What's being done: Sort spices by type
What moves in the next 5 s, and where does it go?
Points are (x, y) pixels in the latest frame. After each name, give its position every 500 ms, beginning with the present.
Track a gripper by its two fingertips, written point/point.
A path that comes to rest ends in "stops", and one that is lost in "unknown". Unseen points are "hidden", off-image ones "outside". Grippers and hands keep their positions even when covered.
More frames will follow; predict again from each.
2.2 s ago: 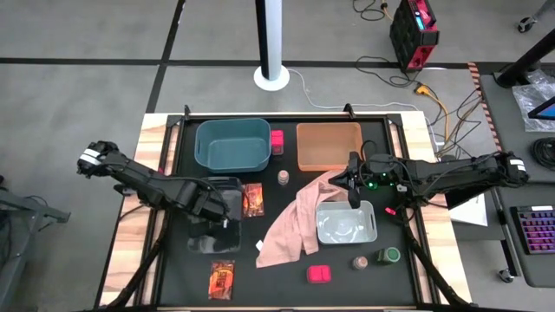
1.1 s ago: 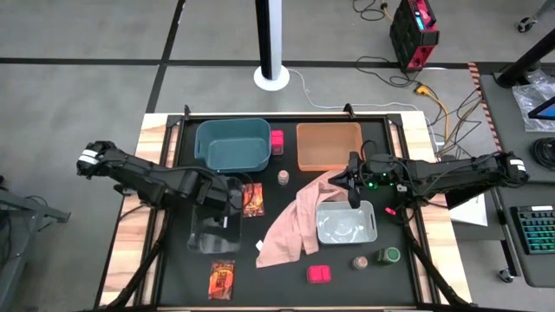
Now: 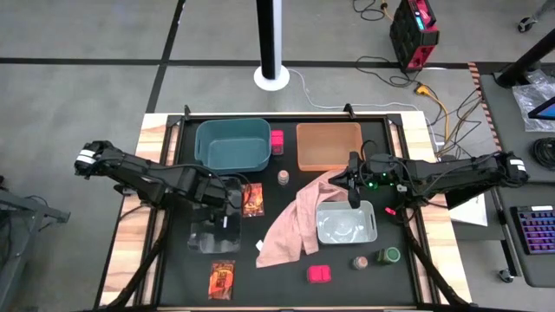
left gripper: (218, 208)/(202, 205) (215, 205)/(201, 202) (213, 199)/(202, 206) (213, 199)/(202, 206) (215, 201)/(202, 205) (217, 205)/(202, 204) (217, 203)/(203, 204) (217, 201)/(204, 205) (219, 198)/(208, 206) (230, 192)/(223, 213) (236, 200)/(232, 221)
right gripper: (329, 182)/(330, 179) (329, 182)/(330, 179) (329, 182)/(330, 179) (329, 182)/(330, 179) (329, 182)/(330, 179) (329, 182)/(330, 179) (329, 182)/(330, 179) (329, 182)/(330, 179) (328, 182)/(329, 180) (325, 186)/(326, 184) (311, 197)/(312, 193)

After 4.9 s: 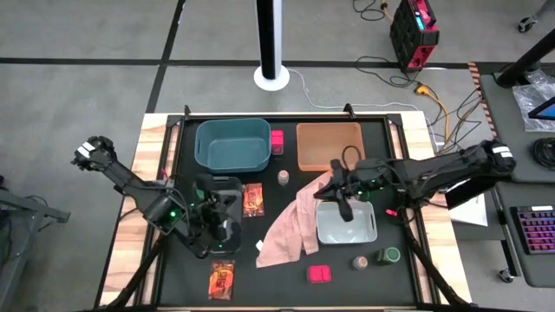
left gripper: (236, 197)/(233, 218) (236, 212)/(228, 232) (235, 199)/(222, 197) (235, 197)/(221, 190) (235, 196)/(221, 189) (233, 192)/(219, 186) (230, 186)/(217, 184) (227, 181)/(215, 182) stops
right gripper: (314, 197)/(315, 194) (299, 198)/(299, 191) (276, 208)/(275, 194) (265, 213)/(264, 194) (262, 215)/(261, 197) (260, 215)/(259, 197) (259, 215)/(258, 197) (258, 215)/(257, 197) (256, 213)/(256, 199) (255, 211)/(255, 201) (254, 208)/(254, 204)

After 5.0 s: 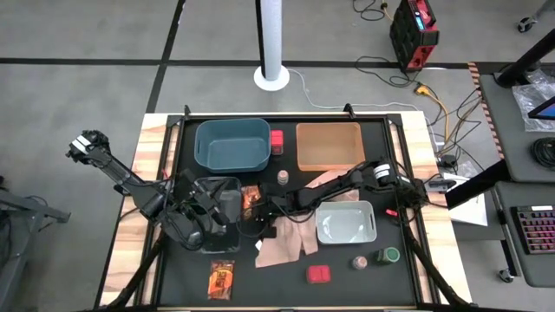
orange-red spice packet: (251, 201) (255, 202) (260, 204) (262, 205) (261, 203) (260, 201) (258, 198) (255, 190) (252, 179) (263, 185) (271, 196)
left gripper: (226, 180)/(214, 182) (232, 187)/(218, 186) (236, 198)/(222, 194) (239, 216)/(230, 208) (242, 218)/(236, 210) (246, 212)/(238, 201) (250, 199)/(240, 190) (249, 188)/(240, 184) (244, 178)/(240, 177) (255, 185)/(251, 183) (264, 194)/(261, 192)
right gripper: (254, 208)/(254, 204) (257, 207)/(257, 203) (260, 207)/(260, 203) (262, 207)/(262, 203) (263, 205)/(263, 201) (262, 202)/(262, 198) (261, 200)/(261, 196) (266, 198)/(267, 190) (277, 199)/(278, 180) (279, 205)/(282, 185) (289, 209)/(297, 191)

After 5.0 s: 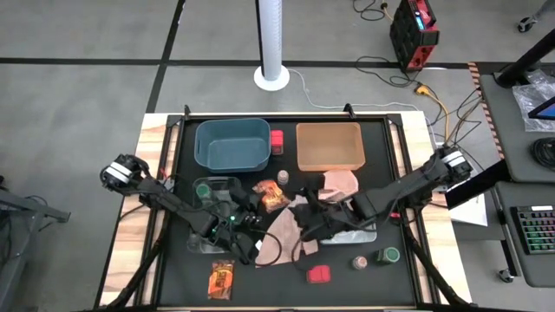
orange-red spice packet: (271, 196) (278, 201) (282, 205) (287, 209) hidden (315, 245) stops
left gripper: (264, 194)/(261, 192) (271, 200)/(269, 198) (276, 204)/(273, 201) (281, 215)/(275, 205) (277, 225)/(270, 208) (277, 223)/(269, 208) (276, 226)/(269, 210) (262, 214)/(257, 198) (248, 202)/(245, 186) (240, 194)/(238, 180) (240, 195)/(238, 180)
right gripper: (289, 209)/(297, 191) (288, 218)/(290, 200) (289, 212)/(289, 205) (290, 211)/(291, 206) (314, 229)/(316, 224) (310, 232)/(317, 227) (309, 238)/(318, 231) (307, 241)/(318, 234) (306, 244)/(317, 237) stops

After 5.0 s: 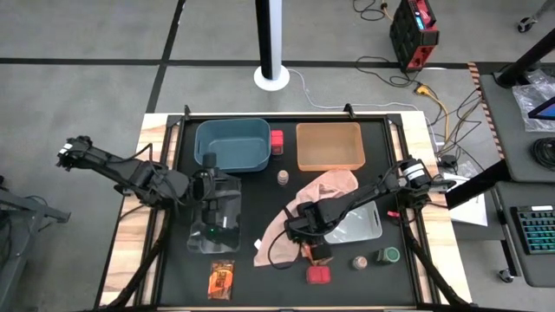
orange-red spice packet: (315, 249) (312, 247) (295, 230) (294, 197) (295, 178) (289, 178) (281, 180) (275, 178) (269, 183) (274, 206) (275, 208)
left gripper: (240, 195)/(238, 180) (240, 196)/(240, 181) (240, 198)/(241, 182) (255, 200)/(257, 181) (266, 199)/(268, 178) (272, 198)/(272, 177) (271, 196)/(270, 179) (267, 186)/(264, 176) (265, 183)/(263, 181) (271, 206)/(270, 203) (271, 208)/(270, 205)
right gripper: (305, 244)/(313, 239) (304, 239)/(309, 237) (293, 217)/(295, 213) (299, 188)/(301, 185) (302, 174)/(304, 170) (296, 174)/(298, 171) (288, 178)/(290, 175) (284, 185)/(286, 178) (290, 201)/(294, 183) (286, 212)/(292, 195) (283, 213)/(288, 200)

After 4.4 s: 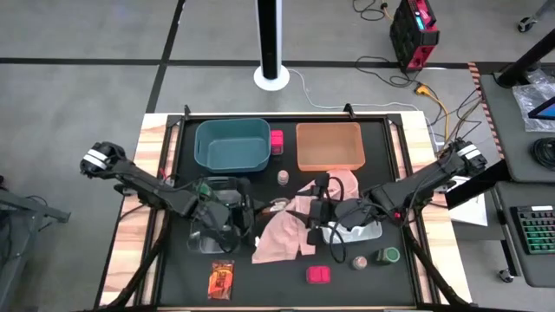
orange-red spice packet: (274, 205) (275, 207) (275, 209) (275, 211) (284, 197) (301, 174) (313, 146) (317, 147) (318, 149) stops
left gripper: (271, 205)/(270, 203) (271, 207)/(270, 205) (271, 209)/(270, 206) (271, 213)/(270, 205) (267, 205)/(264, 190) (261, 192)/(255, 177) (263, 184)/(257, 172) (262, 184)/(256, 172) (261, 183)/(256, 172) (261, 186)/(256, 175) (261, 205)/(257, 191)
right gripper: (286, 211)/(293, 194) (284, 213)/(289, 199) (281, 214)/(284, 204) (280, 212)/(281, 209) (289, 198)/(290, 195) (304, 177)/(306, 173) (312, 140)/(314, 136) (316, 140)/(318, 137) (311, 139)/(315, 136) (309, 143)/(316, 137) (305, 155)/(314, 148)

